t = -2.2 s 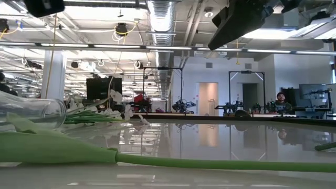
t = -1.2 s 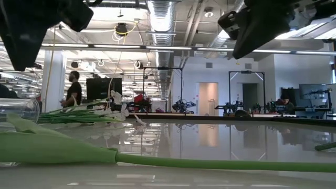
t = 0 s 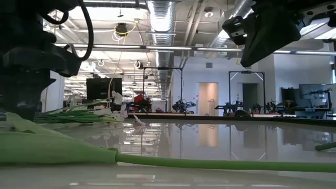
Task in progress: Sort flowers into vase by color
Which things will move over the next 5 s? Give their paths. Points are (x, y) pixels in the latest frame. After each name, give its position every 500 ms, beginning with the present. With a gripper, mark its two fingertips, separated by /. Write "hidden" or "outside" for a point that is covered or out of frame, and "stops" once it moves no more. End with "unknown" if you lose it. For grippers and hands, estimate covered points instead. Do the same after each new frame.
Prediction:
clear glass vase: (15, 113) (48, 87) (81, 44) (88, 28) (93, 42) (107, 55) (107, 46) (101, 71) (101, 81) (101, 86) (101, 91)
white flower bunch with long grassy leaves: (82, 113) (108, 86) (112, 33) (89, 14) (107, 19) (144, 22) (109, 21) (116, 31) (119, 37) (119, 41) (118, 45)
robot's left gripper: (19, 129)/(26, 131) (87, 94)/(95, 93) (110, 25)/(119, 22) outside (100, 33)/(109, 30) (144, 29)/(147, 24) (121, 19)/(117, 12) (119, 48)/(115, 45) (126, 62)/(123, 60) (127, 63)/(125, 61) (126, 74)/(123, 71)
robot's right gripper: (245, 64)/(244, 64) (245, 64)/(243, 64) (245, 64)/(244, 64) (235, 65)/(235, 65) (230, 63)/(229, 63) (226, 64)/(225, 65) (230, 62)/(229, 63) (211, 56)/(211, 56) (207, 52)/(206, 52) stops

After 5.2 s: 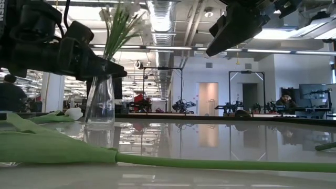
white flower bunch with dark stem: (327, 146) (327, 146) (327, 146) (327, 146) (327, 146) (327, 146) (327, 146) (327, 146) hidden (209, 31) (188, 25)
robot's left gripper: (126, 74)/(122, 71) (122, 76)/(117, 73) (112, 76)/(106, 72) (99, 79)/(94, 74) (59, 66)/(54, 54) (61, 63)/(56, 57) (58, 75)/(51, 71) (54, 77)/(46, 74) (33, 75)/(18, 60) outside (104, 18)/outside
robot's right gripper: (209, 52)/(209, 53) (210, 52)/(210, 52) (213, 54)/(213, 54) (218, 54)/(217, 54) (291, 85)/(289, 85) outside/(330, 93) outside outside (264, 81)/(263, 81) (199, 22)/(199, 22) (172, 20)/(171, 19)

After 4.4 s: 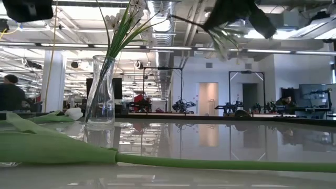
white flower bunch with dark stem: (213, 33) (194, 27) (174, 21) (168, 18) hidden hidden hidden (82, 12) (91, 16) (100, 21) (100, 26)
robot's left gripper: outside (96, 13)/outside (138, 41)/outside (144, 27)/outside (145, 12)/(145, 11) outside outside outside (100, 10)/(100, 10) (109, 27)/(109, 27) (111, 31)/(111, 30)
robot's right gripper: (205, 29)/(205, 28) (177, 23)/(177, 22) (159, 13)/(159, 12) (153, 15)/(153, 14) (157, 16)/outside (175, 40)/(166, 11) (190, 74)/(180, 63) (208, 104)/(198, 94) (195, 102)/(188, 93) stops

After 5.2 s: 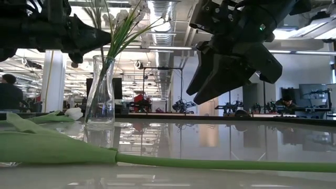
white flower bunch with dark stem: (98, 29) (98, 42) (98, 42) (95, 45) stops
white tulip: (46, 118) (46, 118) (46, 118) (46, 118) (46, 118) (48, 111) (49, 102) (51, 94) hidden hidden hidden
robot's left gripper: (112, 38)/(111, 36) (108, 44)/(107, 39) (104, 44)/(103, 37) (90, 46)/(85, 38) (34, 74)/(30, 67) (13, 112)/(11, 117) (6, 124)/(5, 126) (36, 108)/(36, 108) (78, 42)/(78, 42) outside outside
robot's right gripper: (195, 102)/(188, 93) (196, 103)/(189, 94) (198, 103)/(190, 94) (202, 103)/(195, 96) (202, 103)/(195, 96) (205, 105)/(197, 97) (204, 105)/(197, 98) (208, 105)/(200, 98) stops

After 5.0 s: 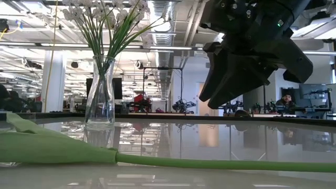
white tulip: hidden hidden hidden (103, 23) (105, 27) (108, 28) (112, 30) (114, 30) (114, 30) (114, 31) (113, 33)
robot's left gripper: outside outside outside outside outside (108, 7)/(110, 3) (95, 3)/outside outside (53, 2)/outside (66, 48)/(64, 41) (66, 56)/(61, 50)
robot's right gripper: (209, 107)/(201, 100) (215, 107)/(205, 100) (208, 105)/(200, 99) (208, 105)/(200, 99) (209, 105)/(201, 99) (210, 106)/(202, 100) (210, 106)/(202, 101) (217, 102)/(207, 97) outside (159, 11)/(159, 11) (133, 10)/(133, 11)

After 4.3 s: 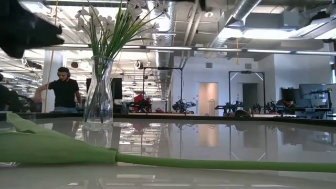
white tulip: (114, 30) (113, 33) (112, 35) (111, 37) (106, 49) (104, 54) stops
robot's left gripper: (64, 36)/(61, 28) (66, 56)/(61, 50) (66, 55)/(60, 50) (65, 56)/(60, 50) (65, 55)/(60, 49) (65, 56)/(59, 50) (66, 33)/(51, 21) (57, 17)/outside outside (76, 10)/outside (79, 14)/outside
robot's right gripper: outside (140, 18)/(140, 18) (136, 13)/(136, 13) (139, 15)/(139, 15) outside outside outside outside outside/(267, 37) (317, 81)/(286, 100) (292, 93)/(269, 109)

